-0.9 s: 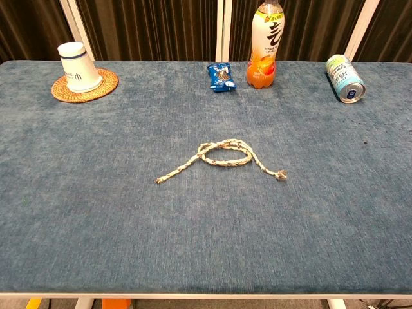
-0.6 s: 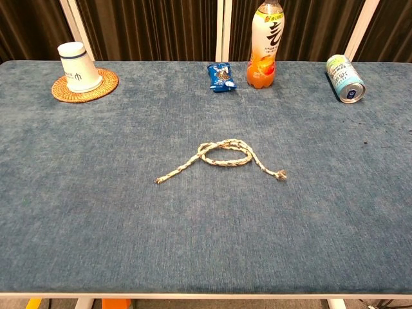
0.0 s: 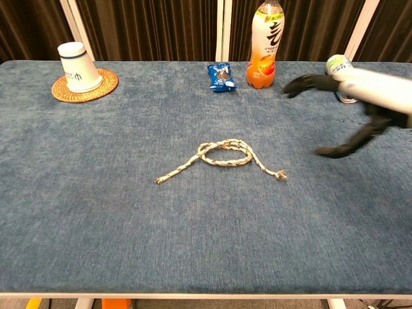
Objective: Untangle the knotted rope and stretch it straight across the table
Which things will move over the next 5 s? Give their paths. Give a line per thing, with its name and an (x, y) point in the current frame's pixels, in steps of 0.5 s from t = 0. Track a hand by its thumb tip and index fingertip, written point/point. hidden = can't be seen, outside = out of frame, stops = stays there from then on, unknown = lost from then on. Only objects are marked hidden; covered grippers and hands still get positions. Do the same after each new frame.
beige braided rope: (221, 156) (221, 156) (223, 154) (224, 153) (224, 153) (223, 153) (223, 150) (225, 142) (235, 136) (248, 131) (251, 132)
left robot hand: outside outside outside outside outside outside outside (50, 126)/(67, 86) (161, 157)/(172, 124) (183, 170)/(184, 142) (184, 170)/(177, 151)
right robot hand: (315, 152)/(288, 97) (257, 170)/(238, 121) (268, 154)/(256, 114) (271, 152)/(261, 128) (269, 151)/(262, 141) (268, 148)/(265, 142) (270, 141)/(266, 136) (273, 118)/(270, 112) (299, 98)/(296, 92) (333, 80)/(331, 75) (339, 84)/(338, 78)

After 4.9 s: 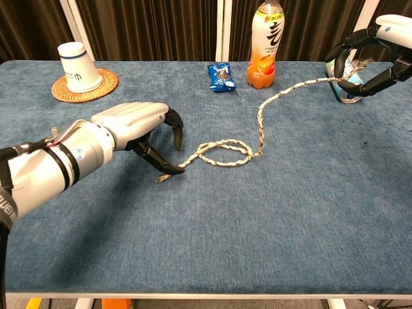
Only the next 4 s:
beige braided rope: (251, 131) (251, 132) (252, 133) (255, 132) (259, 131) (248, 136) (225, 131) (217, 143) (222, 147)
left robot hand: (183, 171)/(178, 149) (185, 169)/(175, 157) (184, 171)/(174, 164) (181, 171)/(176, 166) (171, 165)/(169, 159) (105, 131)/(104, 125) (50, 127)/(46, 123) (45, 138)/(42, 133) (43, 142)/(59, 118)
right robot hand: (339, 83)/(338, 77) (340, 87)/(339, 82) (342, 91)/(341, 85) (346, 91)/(345, 86) (362, 84)/(360, 78) (409, 91)/(408, 84) outside (408, 131)/(407, 125) (408, 139)/(394, 106)

